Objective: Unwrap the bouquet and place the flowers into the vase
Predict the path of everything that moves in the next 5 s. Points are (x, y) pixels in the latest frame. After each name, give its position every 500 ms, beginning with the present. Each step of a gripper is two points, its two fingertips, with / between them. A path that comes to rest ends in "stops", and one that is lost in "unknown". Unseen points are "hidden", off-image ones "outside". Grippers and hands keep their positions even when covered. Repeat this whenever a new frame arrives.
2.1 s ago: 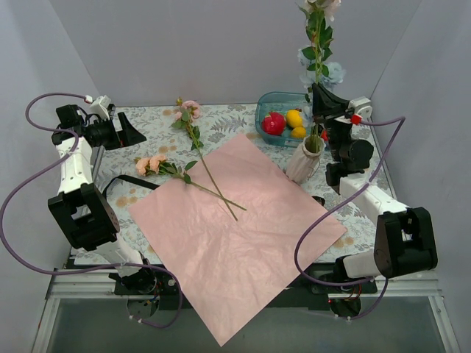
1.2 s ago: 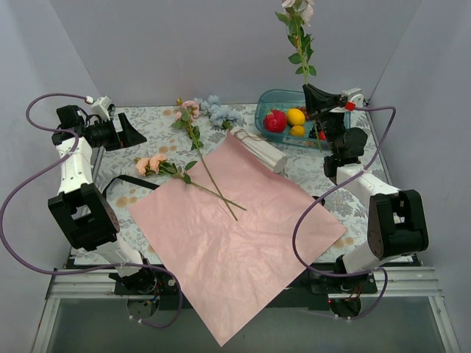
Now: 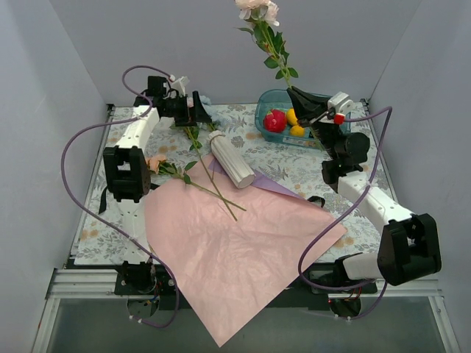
white ribbed vase: (232, 160) (232, 160) (232, 160) (233, 160) (236, 157) (242, 146) (246, 140) stops
blue flower stem: (210, 129) (210, 129) (210, 129) (210, 129) (212, 122) (220, 104) (233, 84) (244, 79) (254, 85) (262, 89) (260, 83)
pale pink rose stem with white bud: (280, 62) (276, 65) (274, 67) (274, 70) (274, 71) (277, 72) (283, 73) (289, 74) (285, 69) (269, 60) (231, 43)
peach rose stem with yellow bud: (183, 179) (183, 179) (183, 179) (183, 179) (183, 178) (184, 175) (186, 171) stops
pink wrapping paper: (234, 235) (234, 235) (234, 235) (234, 235) (235, 234) (242, 220) (246, 205) stops
robot's left gripper: (197, 125)/(212, 121) (208, 127)/(221, 128) (213, 132)/(219, 133) (216, 134)/(217, 134) (220, 128)/(221, 128) (231, 111)/(233, 112) (247, 109)/(248, 110) (250, 114)/(254, 119) (247, 110)/(258, 124) (231, 101)/(245, 118) (177, 97)/(196, 103)
robot's right gripper: (290, 87)/(290, 87) (288, 94)/(288, 94) (287, 95)/(287, 95) (286, 97)/(287, 97) (287, 99)/(287, 99) (289, 101)/(289, 101) (294, 104)/(294, 104) (301, 101)/(301, 101) (300, 101)/(300, 101) (279, 85)/(279, 85) (248, 68)/(249, 68)

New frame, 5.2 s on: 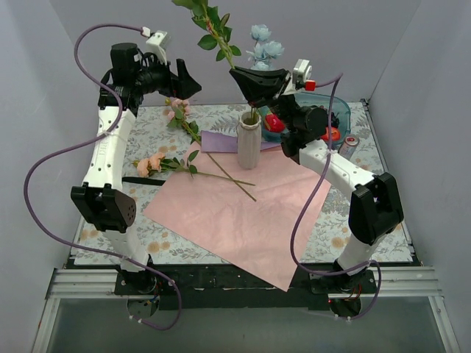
pale pink rose stem with white bud: (213, 35) (198, 54) (188, 61) (193, 65) (212, 76) (231, 81) (254, 58) (261, 58) (258, 74) (255, 90) (248, 106)
robot's left gripper: (181, 80)/(201, 86) (180, 71)/(199, 77) (186, 74)/(204, 81) (187, 78)/(206, 89) (188, 80)/(208, 91) (186, 78)/(207, 90) (157, 78)/(179, 80) (155, 90)/(176, 90) (157, 95)/(178, 95) stops
robot's right gripper: (232, 68)/(232, 68) (218, 88)/(218, 88) (205, 94)/(205, 94) (199, 99)/(199, 99) (196, 102)/(196, 102) (194, 101)/(194, 101) (226, 79)/(226, 79) (244, 78)/(244, 78) (250, 91)/(250, 91) (246, 101)/(253, 96) (247, 111)/(267, 100)

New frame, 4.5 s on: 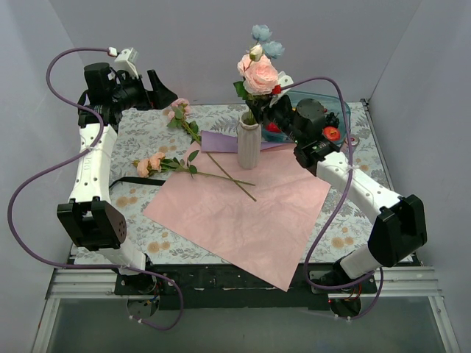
pale pink rose stem with white bud: (255, 90) (248, 106) (245, 112) stops
peach rose stem with yellow bud: (187, 170) (187, 170) (187, 170) (187, 170) (187, 170) (187, 170) (187, 170) (187, 170) (187, 170) (185, 164) (175, 157)
robot's left gripper: (157, 96)/(177, 95) (157, 95)/(177, 94) (158, 94)/(177, 94) (155, 97)/(173, 95) (152, 105)/(169, 100) (144, 106)/(160, 101) (143, 104)/(159, 99) (140, 103)/(157, 99) (139, 104)/(156, 99) (139, 103)/(156, 99) (124, 93)/(139, 88)
robot's right gripper: (246, 101)/(252, 96) (246, 108)/(266, 97) (261, 144)/(282, 136) (248, 197)/(258, 184) (202, 173)/(208, 160) (193, 175)/(199, 162) (196, 179)/(201, 170) (196, 174)/(198, 171) (198, 176)/(201, 171) (200, 176)/(200, 176) (191, 174)/(191, 174)

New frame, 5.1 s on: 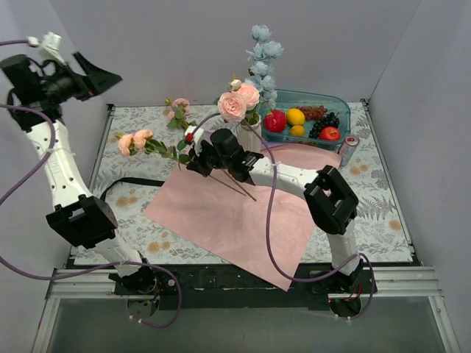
pale pink rose stem with white bud: (241, 113) (254, 108) (253, 108) (254, 108) (254, 108) (254, 108) (253, 108) (249, 111) (242, 115) stops
peach rose stem with yellow bud: (174, 157) (152, 78) (260, 39) (294, 33) (281, 39) (272, 31) (263, 30) (256, 42) (252, 56) (248, 59) (241, 61)
robot's left gripper: (106, 83)/(120, 76) (70, 90)/(75, 80) (113, 86)/(123, 79) (118, 88)/(131, 81) stops
robot's right gripper: (187, 165)/(187, 165) (183, 107)/(183, 107) (255, 65)/(255, 65) (284, 56)/(284, 56) (272, 59)/(272, 59) (266, 43)/(266, 43) (254, 46)/(254, 46) (248, 65)/(248, 65) (247, 72)/(252, 67) (254, 65)/(272, 45) (260, 14)/outside

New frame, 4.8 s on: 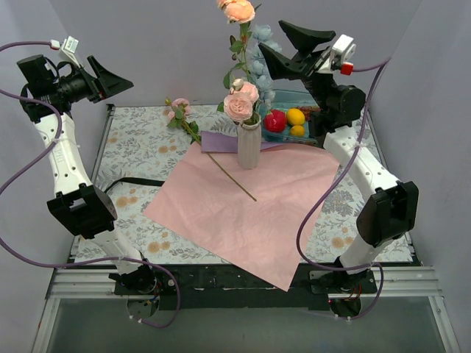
peach rose stem with yellow bud: (244, 60) (235, 62) (226, 65) (225, 65) (225, 65) (225, 65) (230, 67) (234, 68) stops
robot's left gripper: (121, 88)/(132, 82) (122, 89)/(133, 84) (137, 94)/(149, 89) (187, 89)/(206, 84) (199, 91)/(213, 80) (214, 62)/(222, 56) (228, 61)/(234, 61) (238, 61)/(241, 68) (237, 53)/(243, 65) (117, 25)/(124, 30) (114, 89)/(118, 80)
robot's right gripper: (261, 42)/(280, 21) (234, 24)/(248, 11) (229, 62)/(244, 45) (256, 63)/(274, 41) (274, 92)/(280, 84) (272, 96)/(276, 92) (276, 98)/(278, 95) (275, 98)/(277, 96) (277, 97)/(279, 94) (222, 94)/(237, 67) (180, 169)/(192, 147)

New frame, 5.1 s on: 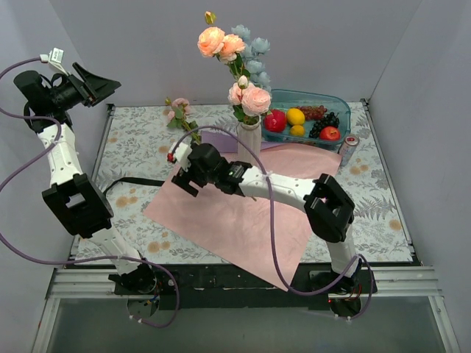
robot's left gripper: (113, 90)/(119, 82) (113, 89)/(122, 86) (114, 90)/(123, 88) (115, 91)/(124, 90) (116, 93)/(124, 92) (117, 95)/(125, 93) (117, 97)/(125, 95) (119, 100)/(126, 98) stops
robot's right gripper: (185, 184)/(197, 163) (200, 171)/(212, 160) (199, 165)/(210, 156) (201, 163)/(214, 157) (200, 167)/(211, 163) (199, 172)/(211, 167) (210, 173)/(223, 167) (212, 175)/(225, 168) (219, 171)/(232, 165) (223, 180)/(234, 175) (232, 183)/(234, 183)

